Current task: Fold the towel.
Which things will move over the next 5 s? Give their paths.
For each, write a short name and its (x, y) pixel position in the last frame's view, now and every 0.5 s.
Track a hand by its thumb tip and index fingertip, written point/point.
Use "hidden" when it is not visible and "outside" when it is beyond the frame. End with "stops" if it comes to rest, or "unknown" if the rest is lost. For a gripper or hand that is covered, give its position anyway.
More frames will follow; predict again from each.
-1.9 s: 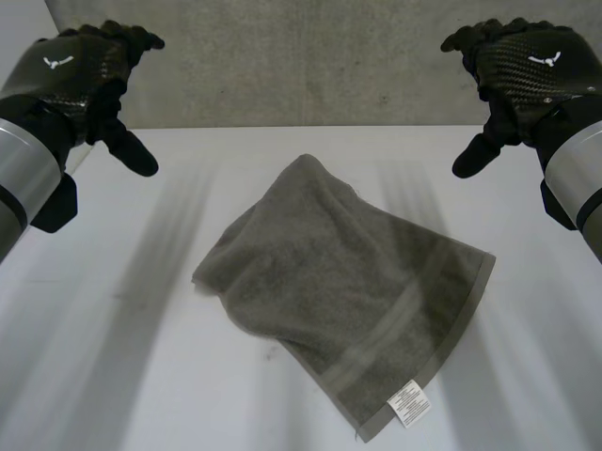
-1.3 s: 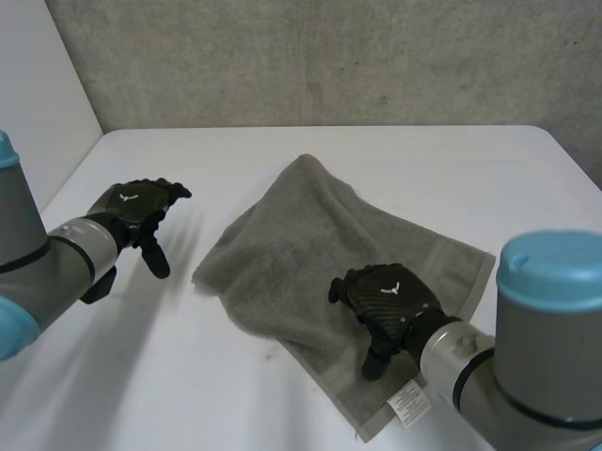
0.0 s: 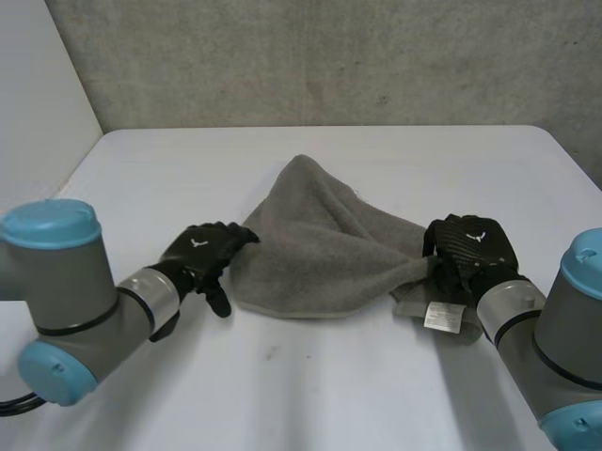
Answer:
gray towel: (337, 252) (340, 247) (334, 232) (320, 246) (342, 271) (342, 272) (344, 257) (347, 235) (345, 242) (321, 190) (300, 110)
left hand: (225, 313)/(258, 240) (238, 295)/(259, 254) (226, 235)/(242, 209) (185, 205)/(203, 180) (231, 276)/(256, 195) (224, 345)/(222, 261) (193, 317)/(189, 249) (152, 244)/(157, 200) (139, 215)/(150, 191) (139, 168)/(150, 150) (126, 103)/(135, 83)
right hand: (441, 284)/(427, 256) (441, 284)/(428, 256) (444, 261)/(427, 234) (449, 223)/(424, 195) (477, 230)/(462, 206) (473, 247)/(458, 224) (487, 234)/(472, 210) (510, 209)/(493, 183) (513, 214)/(493, 190) (498, 187)/(478, 165) (490, 143)/(477, 118)

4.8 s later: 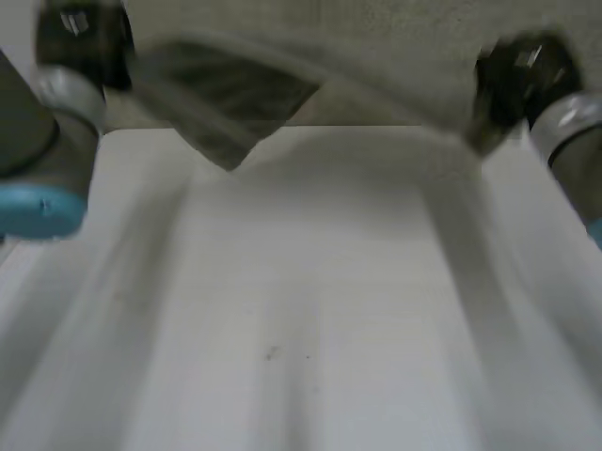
gray towel: (296, 92) (306, 136) (315, 180) (325, 224) (332, 229) (326, 229) (331, 147) (339, 45) (329, 178) (342, 253) (348, 256)
left hand: (120, 85)/(130, 66) (134, 130)/(143, 109) (147, 176)/(156, 152) (160, 222)/(169, 195) (154, 243)/(163, 220) (88, 198)/(106, 172) outside outside (128, 202)/(144, 180) (133, 292)/(154, 265) (161, 253)/(182, 225)
right hand: (497, 120)/(483, 96) (481, 176)/(468, 150) (465, 232)/(453, 204) (450, 288)/(438, 258) (506, 277)/(496, 255) (584, 179)/(567, 157) outside outside (553, 206)/(530, 184) (573, 282)/(546, 261) (563, 242)/(543, 218)

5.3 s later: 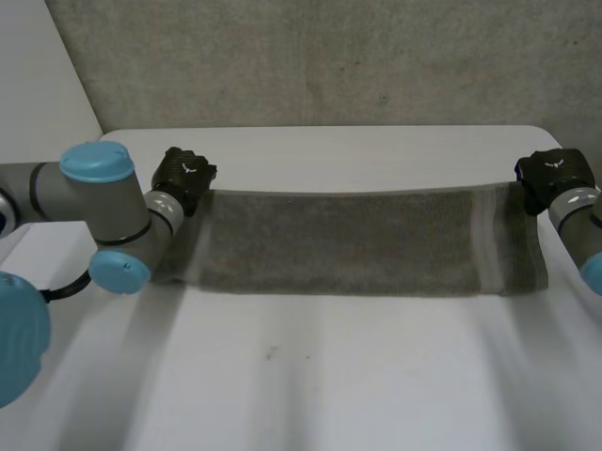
gray towel: (352, 241) (345, 248) (345, 248) (355, 250) (404, 258) (367, 259) (341, 261) (323, 264) (353, 273) (361, 280) (354, 286)
left hand: (191, 211)/(207, 186) (198, 221)/(224, 153) (182, 239)/(201, 154) (180, 254)/(184, 162) (180, 258)/(184, 164) (174, 255)/(178, 158) (187, 245)/(193, 148) (204, 235)/(214, 136) (235, 244)/(244, 149) (259, 264)/(266, 173) (278, 291)/(283, 205)
right hand: (531, 210)/(521, 182) (514, 221)/(500, 148) (533, 245)/(512, 171) (519, 286)/(500, 241) outside (365, 209)/(346, 186) (382, 247)/(359, 204) (403, 295)/(375, 226) (454, 302)/(436, 263) (456, 308)/(440, 271) (426, 312)/(406, 259)

